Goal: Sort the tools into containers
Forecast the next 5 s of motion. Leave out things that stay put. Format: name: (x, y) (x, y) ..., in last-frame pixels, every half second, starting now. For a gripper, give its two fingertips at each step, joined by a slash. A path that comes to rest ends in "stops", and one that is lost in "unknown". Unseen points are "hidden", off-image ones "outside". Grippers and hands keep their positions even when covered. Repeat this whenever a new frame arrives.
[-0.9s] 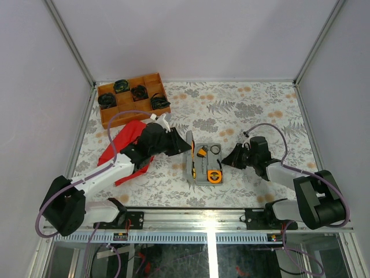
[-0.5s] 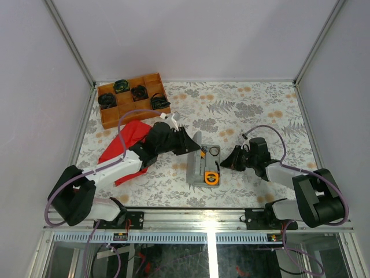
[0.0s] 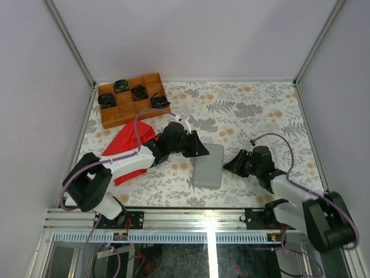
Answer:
robot's left gripper: (206, 152)/(208, 151) (215, 156)/(218, 156) (212, 163)/(214, 164) (213, 160)/(215, 161) (213, 161)/(214, 162) (215, 160)/(216, 161) (216, 160)/(217, 161) (207, 155)/(213, 157) (190, 168)/(199, 170) (199, 175)/(205, 176) (203, 177)/(208, 178)
robot's right gripper: (224, 166)/(228, 168) (237, 159)/(243, 163) (236, 164)/(241, 167) (233, 167)/(239, 171) (228, 167)/(232, 169) (223, 165)/(226, 167) (221, 165)/(225, 168) (223, 167)/(228, 170) (223, 161)/(231, 164) (223, 165)/(231, 168) (221, 165)/(229, 167)

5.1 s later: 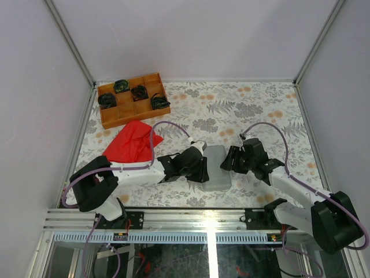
robot's left gripper: (203, 177)/(208, 178) (205, 177)/(209, 178) (205, 177)/(210, 178) (206, 177)/(210, 178) (206, 177)/(210, 178) (205, 174)/(209, 175) (193, 163)/(197, 163) (199, 153)/(203, 153) (198, 149)/(203, 149) (165, 133)/(179, 131) (133, 138)/(154, 134)
robot's right gripper: (221, 166)/(229, 167) (221, 165)/(228, 165) (219, 163)/(229, 162) (220, 162)/(228, 161) (219, 162)/(227, 161) (224, 160)/(227, 160) (236, 158)/(242, 159) (242, 172)/(246, 173) (229, 173)/(236, 174) (238, 155)/(254, 158) (237, 149)/(255, 149)

